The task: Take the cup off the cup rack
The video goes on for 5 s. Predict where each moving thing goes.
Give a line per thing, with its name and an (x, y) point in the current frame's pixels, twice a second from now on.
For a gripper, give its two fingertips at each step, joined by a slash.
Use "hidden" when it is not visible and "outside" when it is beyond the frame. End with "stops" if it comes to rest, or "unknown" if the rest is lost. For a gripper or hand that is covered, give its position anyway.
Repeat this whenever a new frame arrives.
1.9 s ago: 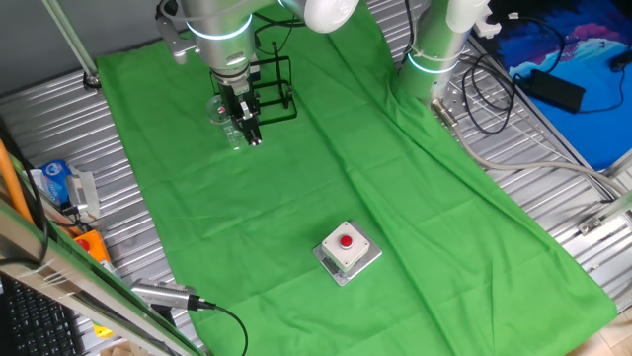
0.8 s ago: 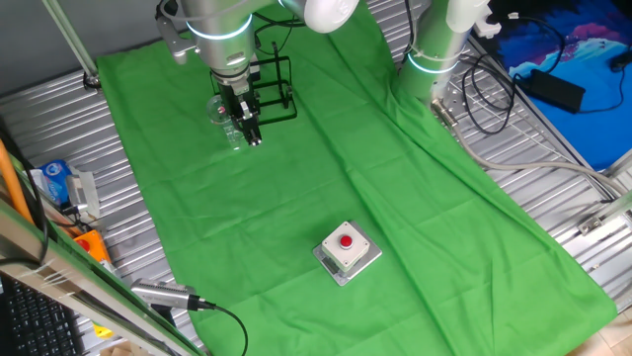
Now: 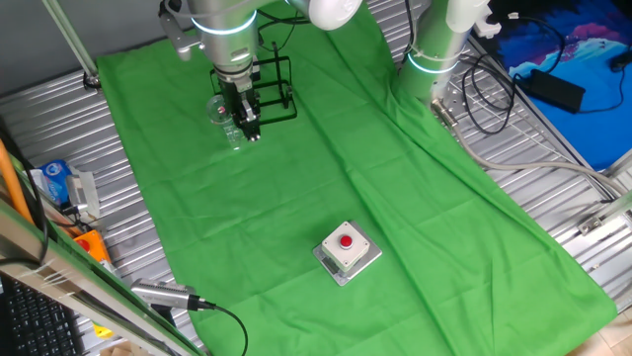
gripper: (251, 140)/(238, 119) (247, 136)/(241, 126) (244, 131)/(244, 131) stops

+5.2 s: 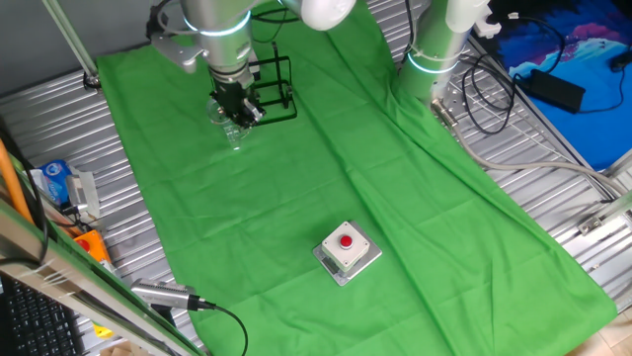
clear glass mug: (230, 121) (230, 121) (230, 121) (230, 121) (230, 121) (230, 121) (230, 121) (230, 121) (231, 122) (226, 115) (215, 103)
gripper: (241, 128)/(241, 128) (208, 118)/(208, 118) (197, 116)/(197, 116) (220, 113)/(200, 112) (238, 112)/(202, 109) (241, 112)/(200, 112) (242, 113)/(201, 112) (240, 118)/(204, 113) (237, 121)/(209, 114) (233, 112)/(204, 105) (222, 100)/(193, 92)

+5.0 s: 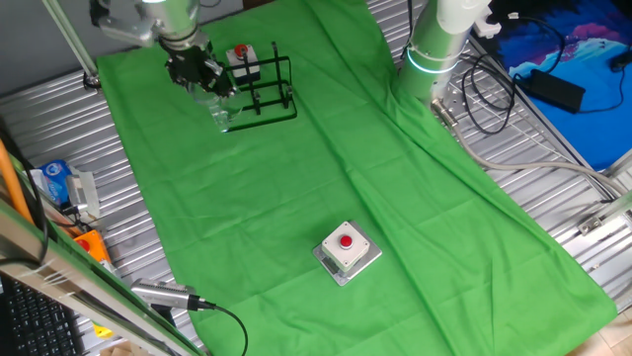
clear glass mug: (215, 103) (210, 110) (216, 136) (220, 144) (225, 151) (231, 158) (236, 162) (244, 159) stops
gripper: (222, 100)/(193, 92) (217, 110)/(189, 98) (219, 134)/(193, 119) (222, 145)/(196, 129) (226, 155)/(200, 137) (232, 167)/(208, 147) (238, 168)/(213, 150) (245, 166)/(221, 147) stops

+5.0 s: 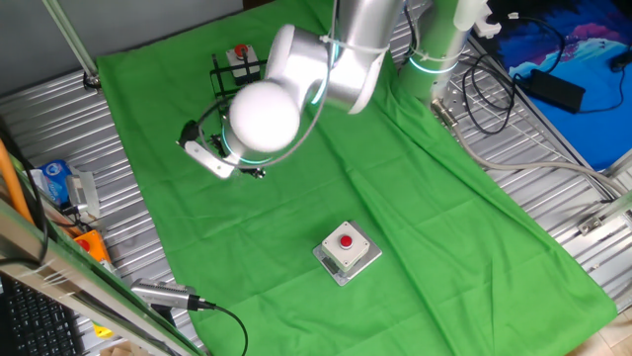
clear glass mug: (244, 157) (240, 154) (237, 152) (237, 151) (239, 154) (241, 156) (240, 157) (239, 162) (239, 163) (228, 170) (217, 176)

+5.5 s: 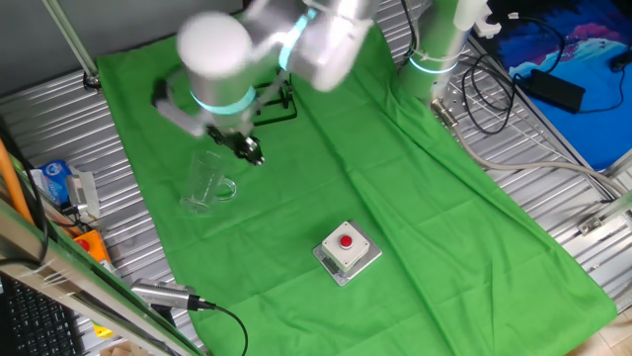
gripper: (249, 160)/(221, 141) (239, 151)/(212, 135) (230, 144)/(212, 130) (213, 135)/(197, 124) (207, 135)/(192, 125) (210, 136)/(191, 126) (210, 135)/(190, 128) (211, 135)/(191, 128) (211, 138)/(192, 129) (206, 150)/(188, 140) (207, 153)/(191, 143)

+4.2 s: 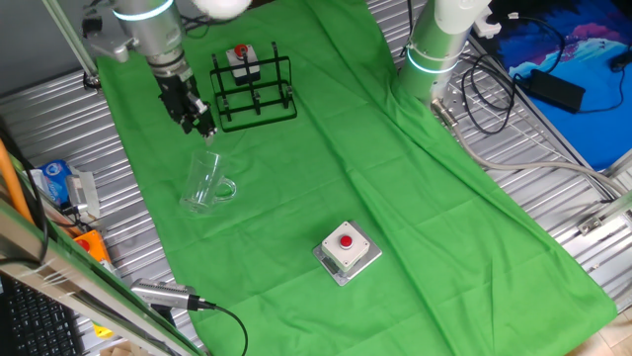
clear glass mug: (206, 183) (206, 183) (206, 183) (206, 183) (207, 183) (217, 188) (231, 195) stops
gripper: (207, 144)/(189, 135) (205, 151)/(188, 141) (208, 156)/(192, 146) (206, 166)/(189, 156) (203, 186)/(185, 175) (207, 205)/(189, 194) (227, 211)/(209, 199) (219, 210)/(200, 198) (205, 204)/(182, 192) (197, 201)/(174, 192) (201, 205)/(173, 192)

